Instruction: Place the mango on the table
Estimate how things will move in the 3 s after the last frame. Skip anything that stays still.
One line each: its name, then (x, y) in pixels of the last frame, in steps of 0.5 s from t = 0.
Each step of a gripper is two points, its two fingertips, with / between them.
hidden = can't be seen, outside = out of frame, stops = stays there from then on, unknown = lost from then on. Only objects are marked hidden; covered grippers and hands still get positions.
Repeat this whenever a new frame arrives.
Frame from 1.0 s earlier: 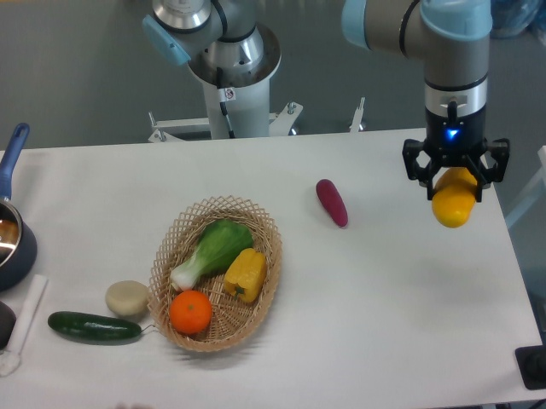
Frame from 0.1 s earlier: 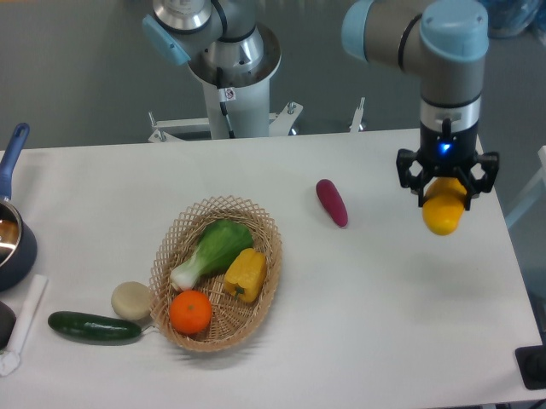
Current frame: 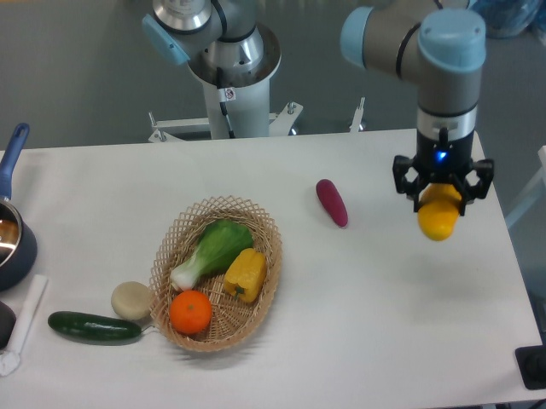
yellow mango: (438, 210) (410, 256) (384, 282) (363, 301) (363, 299) (363, 296) (363, 294)
gripper: (460, 210)/(419, 207) (430, 251)/(392, 249) (399, 278)/(363, 277) (381, 292)/(346, 295) (370, 295)/(334, 298) (381, 293)/(334, 297) (470, 247)/(410, 257)

